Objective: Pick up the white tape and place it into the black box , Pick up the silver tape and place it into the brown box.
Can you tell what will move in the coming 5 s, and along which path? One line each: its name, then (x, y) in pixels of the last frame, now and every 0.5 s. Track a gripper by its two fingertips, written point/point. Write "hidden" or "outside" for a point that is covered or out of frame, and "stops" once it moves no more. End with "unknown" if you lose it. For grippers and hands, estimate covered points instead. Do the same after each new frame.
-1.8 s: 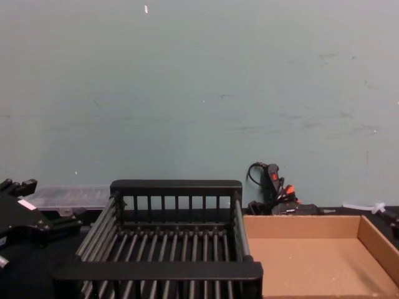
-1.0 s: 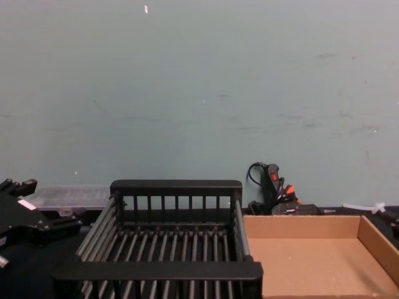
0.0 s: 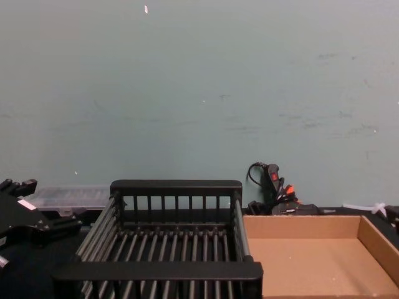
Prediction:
robot's right gripper: (389, 205)/outside (388, 218)/outside (397, 255)/outside outside outside outside outside outside outside outside outside

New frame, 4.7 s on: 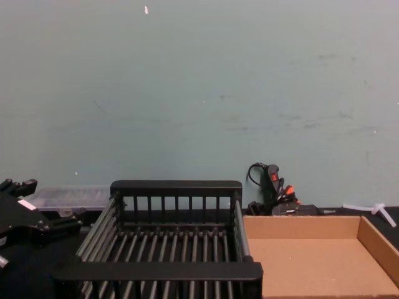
silver tape roll: hidden hidden hidden hidden (357, 224) (335, 202) (315, 212) (310, 231) (309, 249) (308, 260) (308, 262)
robot's right gripper: outside outside outside (393, 277)/outside (371, 204)/(377, 201) (344, 173)/(350, 170) (322, 189)/(328, 186) (316, 219)/(321, 217) (316, 235)/(322, 233) (316, 237)/(323, 235) (305, 240)/(329, 231)

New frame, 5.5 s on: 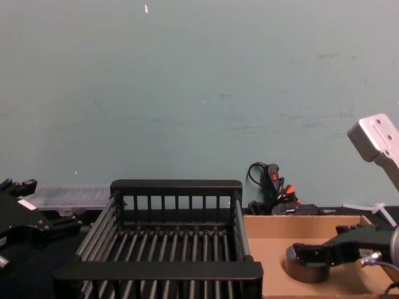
robot's right gripper: (298, 243)/(338, 228) (298, 231)/(338, 217) (306, 192)/(348, 178) (314, 211)/(357, 192) (303, 279)/(345, 249) outside outside outside outside stops

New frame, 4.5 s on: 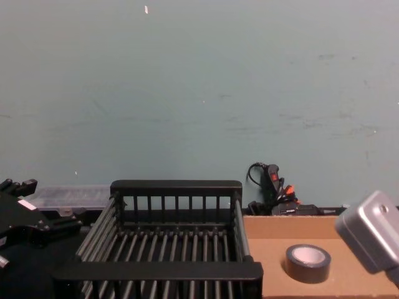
white tape roll: hidden hidden hidden hidden hidden hidden hidden (224, 282) (211, 225) (200, 196) (191, 208)
robot's right gripper: outside outside outside outside outside outside outside (246, 241)/(250, 237) (230, 184)/(235, 181) (216, 157)/(221, 155) (204, 181)/(208, 179)

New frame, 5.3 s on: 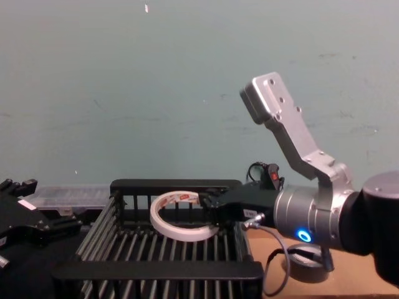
white tape roll: (186, 216) (186, 222) (190, 260) stops
robot's right gripper: (204, 193)/(208, 191) (204, 199)/(209, 197) (199, 201)/(212, 195) (188, 206)/(220, 191) (185, 207)/(224, 189) (186, 190)/(227, 173) (224, 142)/(267, 129) (309, 149)/(354, 138) (348, 197)/(395, 186) (350, 213)/(397, 203) (350, 213)/(397, 202)

